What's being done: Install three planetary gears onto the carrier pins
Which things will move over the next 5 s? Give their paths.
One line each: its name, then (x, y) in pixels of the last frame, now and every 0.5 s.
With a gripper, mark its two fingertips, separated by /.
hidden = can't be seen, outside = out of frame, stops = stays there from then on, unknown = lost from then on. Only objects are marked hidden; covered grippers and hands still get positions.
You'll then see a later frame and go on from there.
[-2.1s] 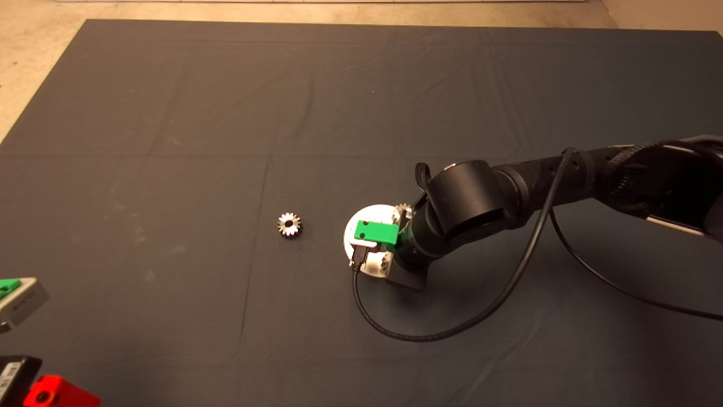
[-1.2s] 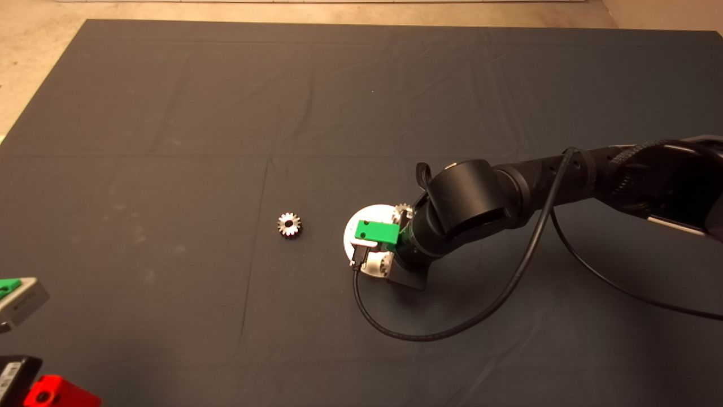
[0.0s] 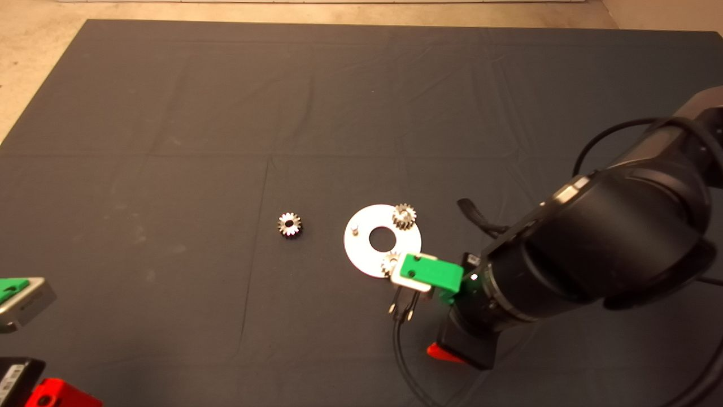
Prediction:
robot's left gripper: outside (22, 379)/(108, 380) (99, 301)/(173, 305) (182, 294)/(244, 298) (215, 267)/(273, 268) (247, 240)/(300, 240) (251, 227)/(302, 229) (259, 226)/(309, 228) (256, 229)/(304, 230) (260, 229)/(307, 230) (265, 226)/(306, 226)
robot's right gripper: (433, 351)/(446, 305) (496, 308)/(530, 280) (532, 301)/(574, 279) (557, 311)/(601, 291) stops

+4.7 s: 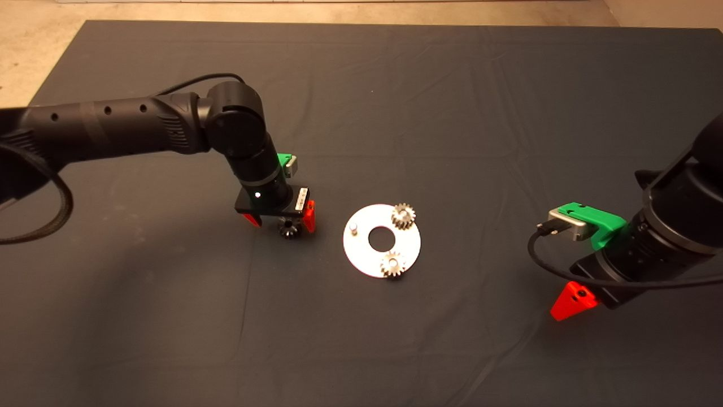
silver planetary gear: (289, 225) (289, 225) (289, 225) (289, 225) (288, 226) (289, 225) (294, 220) (298, 216) (304, 213) (317, 217) (332, 218)
robot's left gripper: (264, 227)/(308, 228) (267, 225)/(306, 225) (273, 225)/(306, 226) (275, 232)/(304, 233) (277, 231)/(306, 232) (279, 230)/(303, 232) (280, 229)/(300, 230) (284, 231)/(301, 231) (297, 222)/(315, 224) (322, 228)/(340, 232) (327, 224)/(345, 228)

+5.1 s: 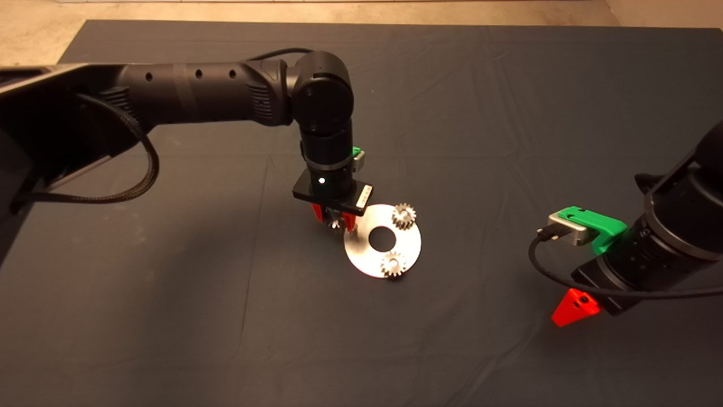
silver planetary gear: (336, 218) (341, 218) (341, 218) (342, 219) (346, 219) (345, 224) (345, 227) (349, 227) (351, 226) (353, 224) (348, 227)
robot's left gripper: (331, 223)/(349, 228) (335, 221)/(353, 225) (334, 221)/(353, 224) (334, 221)/(353, 224) (338, 220)/(357, 222) (338, 225)/(357, 228) (338, 230)/(357, 233) (343, 230)/(361, 233) (345, 228)/(363, 230) (346, 226)/(364, 228) (341, 230)/(360, 233)

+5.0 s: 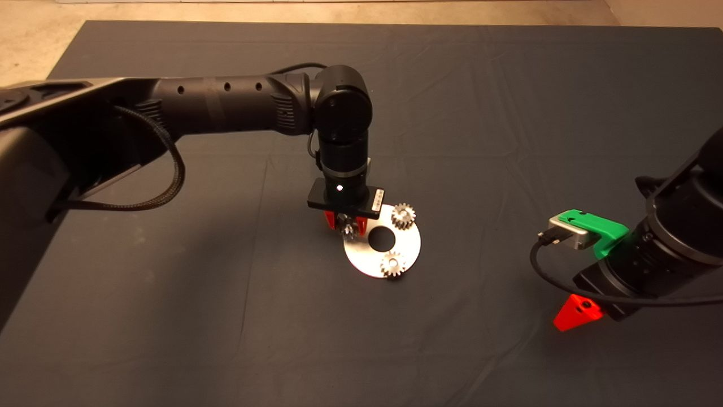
robot's left gripper: (341, 230)/(360, 233) (343, 230)/(361, 232) (342, 228)/(361, 230) (342, 227)/(361, 230) (342, 226)/(360, 228) (342, 226)/(360, 229) (343, 227)/(362, 230) (347, 230)/(365, 233) (346, 230)/(365, 233) (344, 231)/(369, 235) (333, 204)/(366, 211)

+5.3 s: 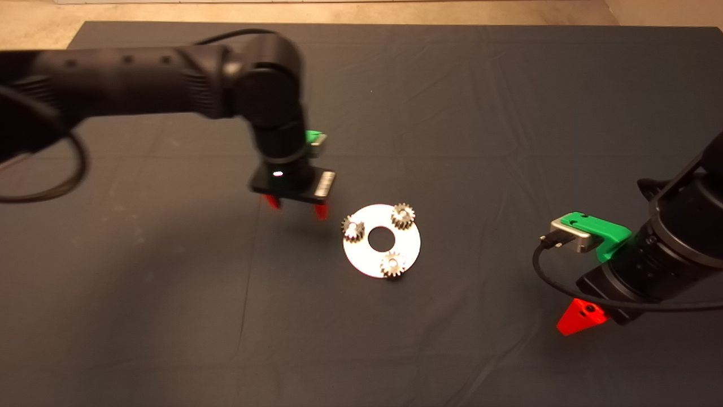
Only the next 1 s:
robot's left gripper: (274, 212)/(311, 217) (175, 260)/(225, 262) (164, 300)/(225, 305)
robot's right gripper: (567, 330)/(609, 304) (566, 330)/(610, 304) (581, 331)/(632, 307)

